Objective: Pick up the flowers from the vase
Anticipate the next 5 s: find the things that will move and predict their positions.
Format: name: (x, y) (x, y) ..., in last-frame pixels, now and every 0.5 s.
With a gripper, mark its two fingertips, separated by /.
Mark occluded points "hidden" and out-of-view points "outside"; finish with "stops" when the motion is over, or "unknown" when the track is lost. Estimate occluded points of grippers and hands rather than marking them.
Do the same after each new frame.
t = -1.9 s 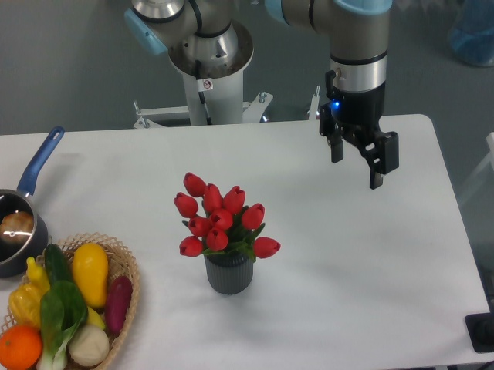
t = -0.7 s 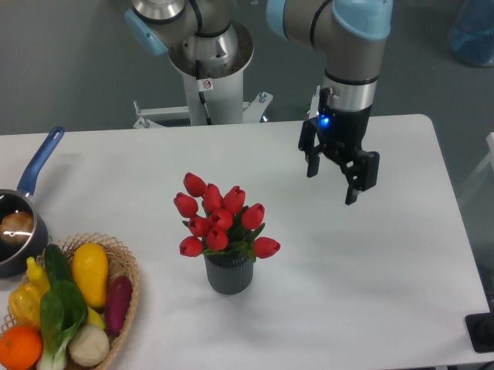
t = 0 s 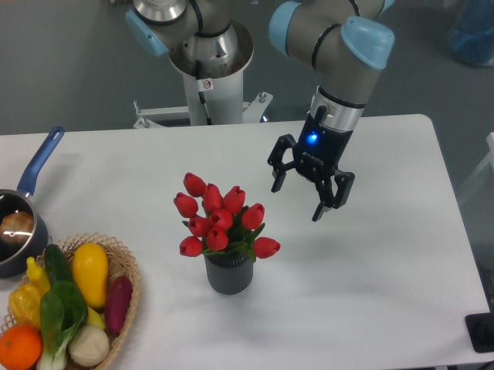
gripper: (312, 220)/(274, 193) (306, 219)/(265, 193) (299, 221)/(258, 194) (292, 225)/(253, 197) (275, 230)/(238, 200) (268, 232)/(231, 202) (262, 234)/(227, 202) (258, 238)/(225, 206) (253, 242)/(220, 208) (248, 244)/(216, 210) (242, 250)/(211, 215)

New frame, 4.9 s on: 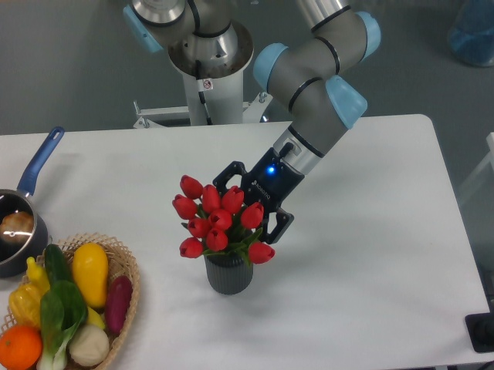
red tulip bouquet: (222, 225) (222, 226) (224, 226) (223, 225) (222, 224) (218, 222) (215, 221) (213, 222) (215, 222) (219, 217) (229, 206)
gripper: (243, 249)/(212, 214) (243, 252)/(212, 216) (245, 251)/(214, 216) (243, 254)/(213, 219) (241, 253)/(211, 218) (235, 251)/(205, 215) (227, 248)/(208, 225) (226, 247)/(209, 227) (227, 246)/(212, 229) (230, 243)/(215, 227) (237, 235)/(220, 218)

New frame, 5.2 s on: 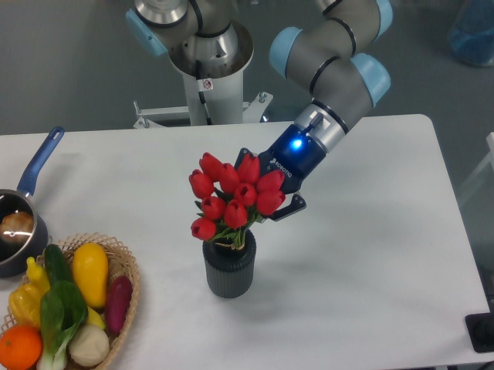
red tulip bouquet: (235, 200) (244, 188) (251, 180) (259, 173) (259, 164) (265, 158) (285, 148) (306, 137) (325, 128) (328, 142) (327, 148)
gripper: (244, 229)/(226, 212) (246, 219)/(227, 202) (252, 213)/(232, 196) (256, 207)/(235, 189) (254, 201)/(233, 182) (253, 195)/(234, 177) (275, 189)/(254, 171) (291, 177)/(270, 159) (315, 169)/(292, 151) (326, 182)/(302, 168) (326, 185)/(303, 172)

